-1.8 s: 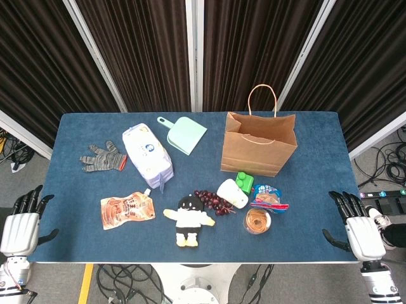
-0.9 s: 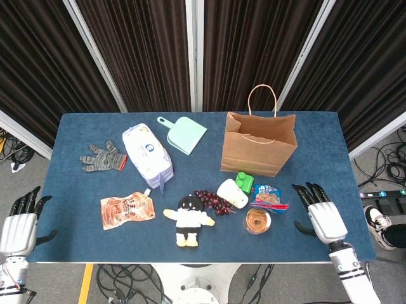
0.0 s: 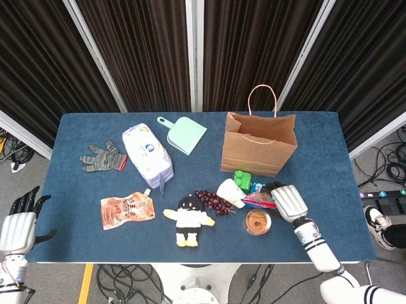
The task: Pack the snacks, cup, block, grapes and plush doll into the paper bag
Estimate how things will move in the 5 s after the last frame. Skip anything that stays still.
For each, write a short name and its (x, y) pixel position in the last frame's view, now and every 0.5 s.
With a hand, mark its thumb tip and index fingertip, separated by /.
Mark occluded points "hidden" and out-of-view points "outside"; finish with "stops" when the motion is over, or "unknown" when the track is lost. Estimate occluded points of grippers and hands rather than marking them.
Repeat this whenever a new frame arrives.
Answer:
blue and red snack packet: (260, 196) (267, 177) (280, 146) (277, 126) (268, 129) hidden (259, 143) stops
clear round tub with orange contents: (258, 222) (258, 222) (258, 222) (258, 222) (258, 222) (258, 222) (258, 222) (258, 222) (257, 222) (257, 218) (261, 192)
right robot hand: (268, 210)/(262, 188) (279, 198)/(271, 173) (290, 166)/(284, 140) (284, 138)/(281, 114) (276, 137)/(271, 116) (274, 144)/(272, 103) (269, 171)/(262, 126) (265, 235)/(246, 208) (265, 235)/(244, 208) (265, 231)/(244, 205) (270, 207)/(254, 178)

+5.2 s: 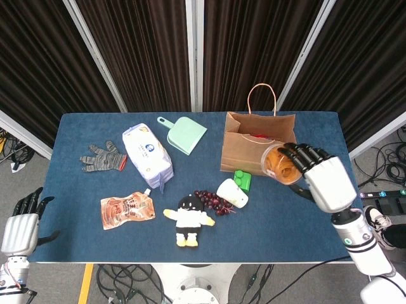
clear round tub with orange contents: (282, 164) (305, 123) (273, 120) (271, 128) (278, 124) hidden hidden hidden hidden hidden hidden
right robot hand: (289, 185)/(278, 149) (305, 143)/(312, 106) (277, 138)/(276, 101) (270, 143)/(273, 106) (277, 141)/(275, 102) (269, 151)/(267, 115) (256, 196)/(242, 167) (247, 206)/(228, 183) (236, 198)/(219, 177) (237, 199)/(226, 185) (236, 203)/(226, 187)

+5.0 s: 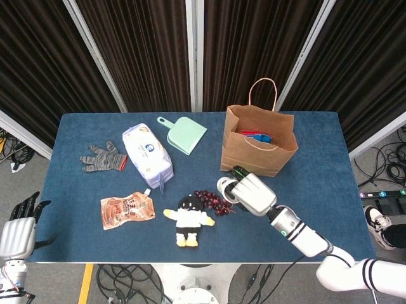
white paper cup: (231, 190) (254, 162) (285, 127) (269, 133) (245, 136) (245, 136) (245, 136) (246, 134) (245, 135) hidden hidden
right robot hand: (236, 203)/(226, 187) (261, 184)/(257, 171) (285, 143)/(289, 132) (279, 149)/(277, 117) (252, 173)/(242, 130) (247, 208)/(223, 177) (246, 199)/(225, 174) (243, 197)/(223, 173) (245, 204)/(225, 180) (255, 208)/(236, 180) (250, 200)/(233, 175)

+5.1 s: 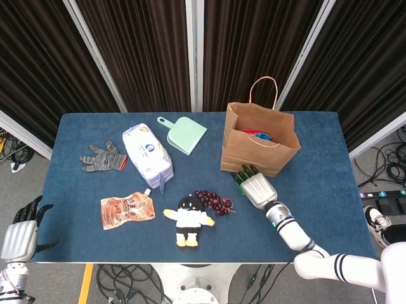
green toy block: (246, 184) (246, 185) (248, 187) (245, 192) (242, 186) (248, 155) (275, 126) (271, 127) (269, 133) stops
right robot hand: (248, 198)/(232, 174) (247, 198)/(229, 174) (247, 199)/(233, 176) (245, 203)/(233, 185) (244, 197)/(233, 179) (248, 171)/(241, 149) (273, 140)/(271, 116) (273, 141)/(275, 102) (258, 152)/(256, 112) (227, 202)/(207, 171) (227, 212)/(206, 182)

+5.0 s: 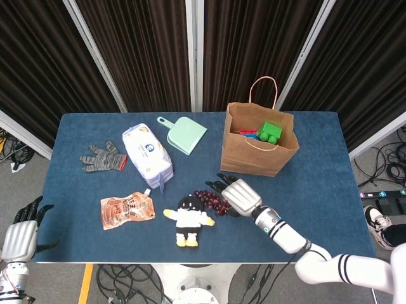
bunch of dark red grapes: (214, 202) (213, 202) (214, 202) (222, 203) (228, 197) (258, 155) (285, 121) (265, 125) (245, 135) stops
right robot hand: (227, 212)/(206, 182) (220, 215)/(199, 188) (215, 210)/(203, 194) (219, 208)/(211, 196) (223, 202)/(215, 189) (252, 160)/(246, 144) (279, 122)/(283, 105) (266, 127)/(268, 97) (247, 159)/(243, 112) (227, 213)/(199, 179) (202, 225)/(178, 211)

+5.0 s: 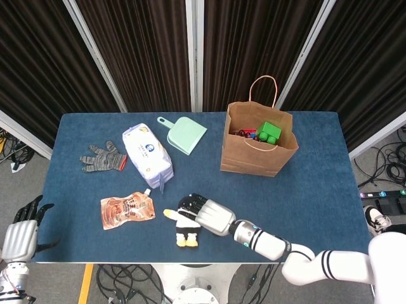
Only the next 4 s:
black and white plush doll: (189, 220) (187, 219) (183, 202) (229, 144) (271, 117) (266, 121) (265, 132) stops
right robot hand: (202, 225)/(178, 211) (193, 229)/(178, 216) (192, 213)/(174, 195) (239, 165)/(228, 136) (276, 136)/(273, 103) (272, 132)/(269, 101) (266, 131)/(266, 94) (250, 191)/(234, 163) (308, 215)/(303, 183)

